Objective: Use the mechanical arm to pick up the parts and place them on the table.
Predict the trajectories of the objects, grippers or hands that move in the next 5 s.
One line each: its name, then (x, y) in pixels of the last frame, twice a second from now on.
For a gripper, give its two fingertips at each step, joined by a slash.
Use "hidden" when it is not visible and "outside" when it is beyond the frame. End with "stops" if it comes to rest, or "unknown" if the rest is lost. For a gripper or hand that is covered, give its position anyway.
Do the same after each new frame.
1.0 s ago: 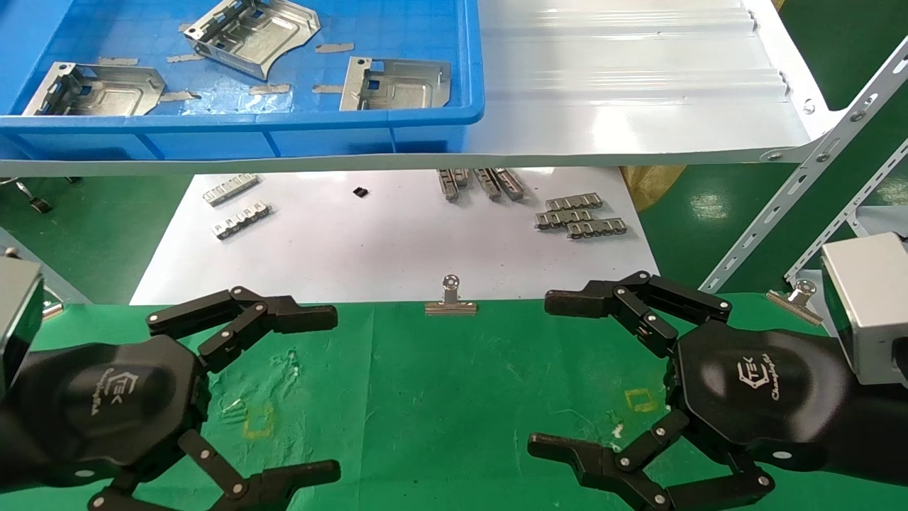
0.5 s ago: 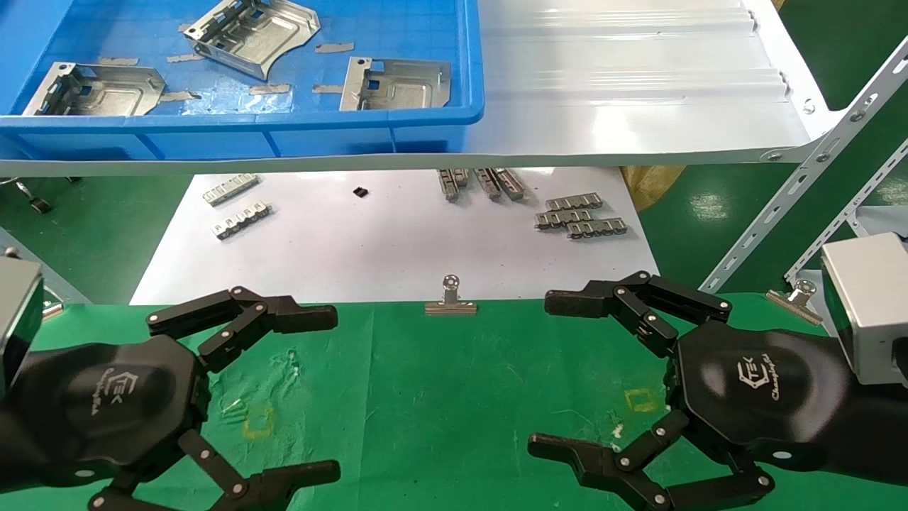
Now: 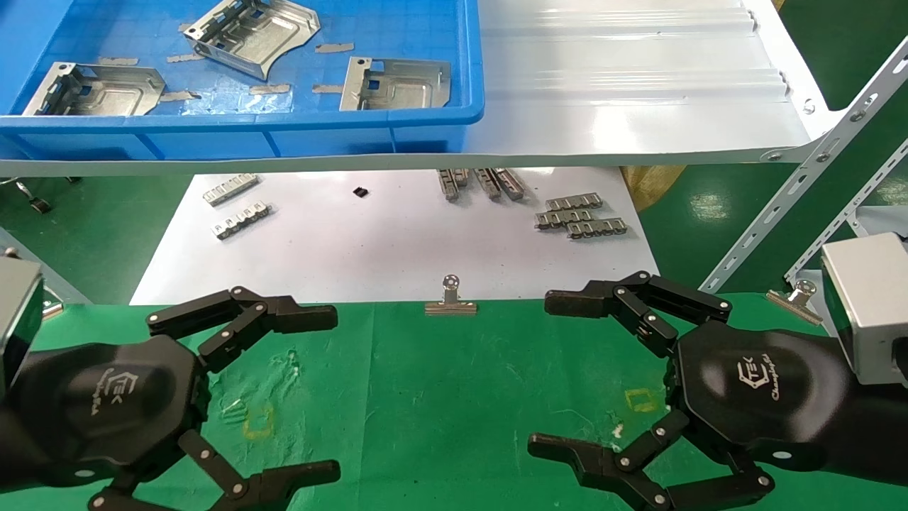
stamped metal bracket: (251, 34) (251, 34) (251, 34) (251, 34) (251, 34) (251, 34) (251, 34) (251, 34) (254, 31) (284, 27) (359, 118)
robot's left gripper: (335, 451)/(332, 324) (335, 451)/(332, 324) (335, 451)/(332, 324) (335, 451)/(332, 324) (334, 360)/(322, 246) outside outside (254, 4)/outside (240, 6)/outside outside (358, 18)/(353, 7)
robot's right gripper: (539, 447)/(544, 304) (537, 445)/(543, 305) (526, 426)/(532, 316) (515, 393)/(519, 340) (513, 371)/(514, 359) (513, 369)/(514, 362) (513, 372)/(514, 358) (516, 394)/(520, 339) (528, 429)/(534, 314) (538, 445)/(543, 305) (539, 447)/(544, 304)

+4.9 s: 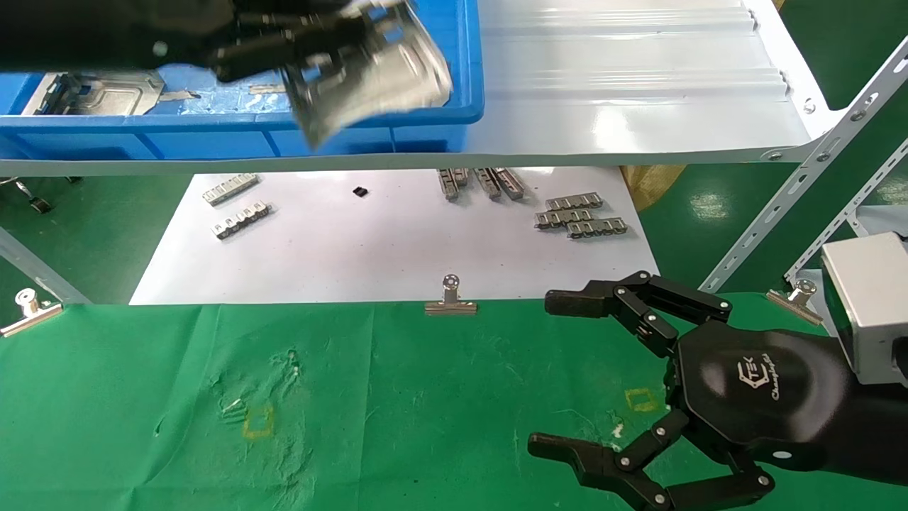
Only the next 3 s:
stamped metal bracket: (363, 65) (343, 329) (292, 389) (258, 424) stops
robot's left gripper: outside (359, 214)/(359, 201) (307, 380)/(309, 369) (279, 382)/(282, 373) (285, 347)/(286, 327) (289, 330)/(285, 287) (310, 342)/(302, 278)

